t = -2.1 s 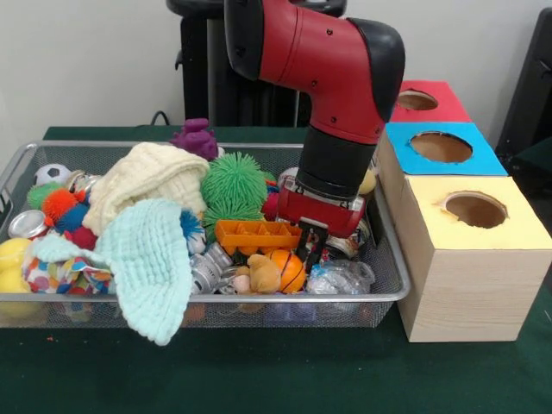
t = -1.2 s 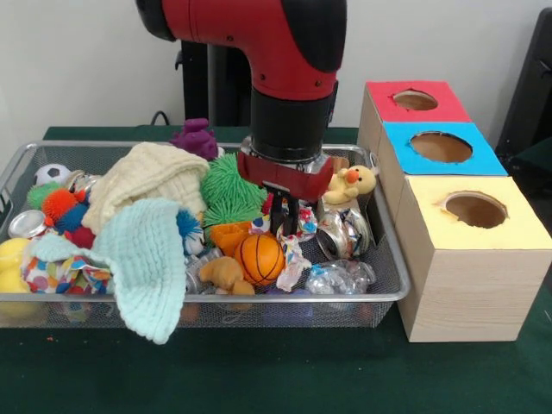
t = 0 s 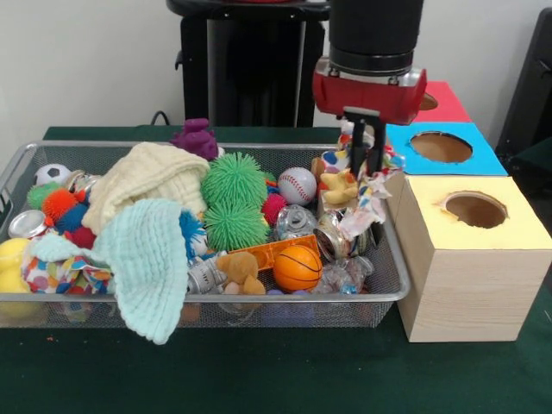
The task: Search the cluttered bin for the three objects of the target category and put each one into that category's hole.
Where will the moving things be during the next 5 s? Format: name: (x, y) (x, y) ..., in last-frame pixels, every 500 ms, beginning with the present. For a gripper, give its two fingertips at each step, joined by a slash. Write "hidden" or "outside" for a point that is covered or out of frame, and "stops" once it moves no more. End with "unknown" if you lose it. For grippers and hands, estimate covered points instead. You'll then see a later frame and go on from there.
crumpled polka-dot paper: (361, 176) (430, 160) (495, 160) (494, 183) (480, 201) (473, 214) (469, 231) (467, 241) (472, 236) (474, 231) (473, 224)
gripper: (357, 179)/(357, 179) (422, 167)/(422, 167) (490, 164)/(490, 164) (496, 186)/(496, 186) (478, 214)/(478, 214) (460, 231)/(460, 231) (448, 262)/(448, 262) (455, 266)/(455, 266) (461, 259)/(461, 259) (459, 252)/(459, 252) (458, 249)/(458, 249)

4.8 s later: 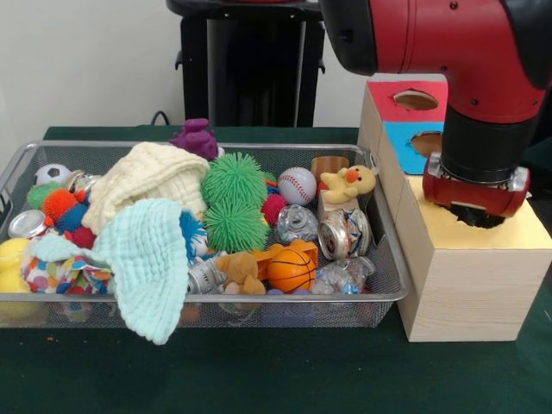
crumpled polka-dot paper: (474, 231) (472, 214) (471, 206) (472, 204) (471, 200) (464, 191) (456, 187) (460, 192) (481, 194) (489, 211) (488, 214)
gripper: (458, 252)/(458, 252) (464, 239)/(464, 239) (462, 233)/(462, 233) (479, 228)/(449, 222) (481, 222)/(450, 216) (450, 208)/(450, 208) (448, 202)/(448, 202) (450, 206)/(450, 206) (473, 207)/(473, 207) (486, 227)/(486, 227) (478, 233)/(478, 233)

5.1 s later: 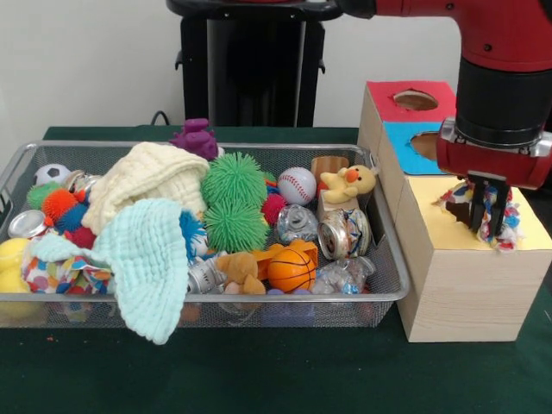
crumpled polka-dot paper: (487, 214) (476, 197) (471, 203) (461, 241) (465, 239) (469, 231) (471, 223) (472, 211) (473, 204) (474, 201) (474, 199)
gripper: (477, 233)/(477, 233) (461, 205)/(461, 205) (454, 219)/(454, 219) (454, 262)/(454, 262) (461, 260)/(461, 260) (462, 243)/(462, 243) (447, 237)/(447, 237) (459, 233)/(459, 233) (476, 224)/(452, 219) (480, 221)/(450, 214) (463, 205)/(435, 197)

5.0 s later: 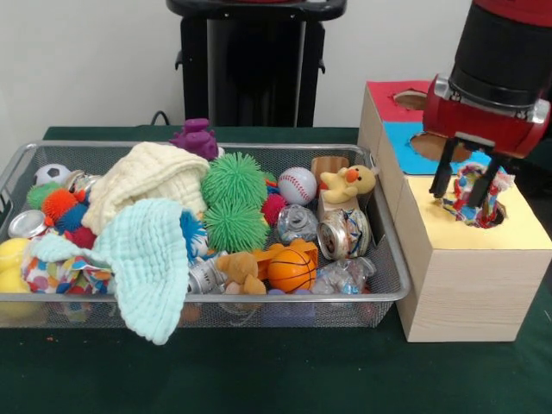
crumpled polka-dot paper: (474, 199) (474, 199) (474, 199) (474, 199) (474, 202) (475, 208) (476, 211) (473, 223) (474, 224) (475, 216) (475, 215)
gripper: (450, 198)/(445, 196) (449, 179)/(449, 179) (475, 164)/(475, 164) (451, 175)/(451, 175) (444, 196)/(444, 196) (465, 197)/(465, 197) (467, 207)/(467, 207) (456, 255)/(456, 255) (456, 254)/(456, 254) (471, 206)/(471, 206) (491, 144)/(491, 144)

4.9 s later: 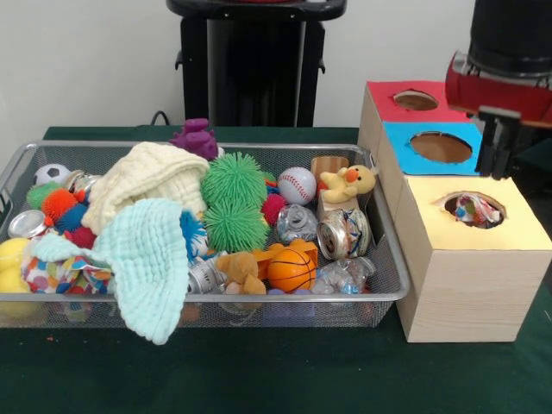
gripper: (484, 177)/(484, 177) (479, 137)/(479, 137) (379, 138)/(379, 138) (273, 149)/(273, 149) (164, 169)/(164, 169) (76, 208)/(76, 208) (98, 247)/(56, 228) (136, 271)/(91, 253) (136, 285)/(93, 269) (105, 287)/(63, 271) (98, 300)/(60, 285)

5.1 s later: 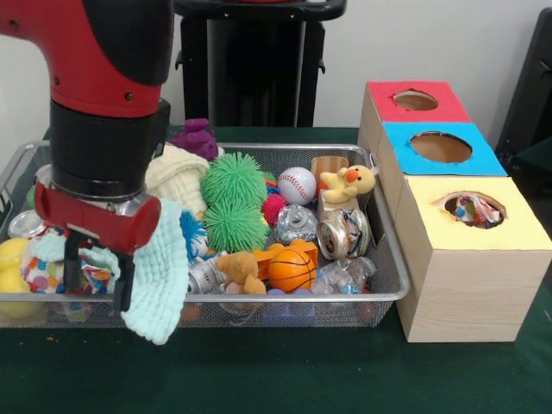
gripper: (108, 308)/(72, 294) (129, 315)/(95, 302) (131, 301)/(97, 288) (127, 289)/(93, 275) (128, 288)/(94, 276) (125, 282)/(92, 269) (118, 280)/(84, 268) (107, 279)/(73, 266) (93, 272)/(59, 257) (77, 280)/(42, 264) (81, 289)/(47, 274)

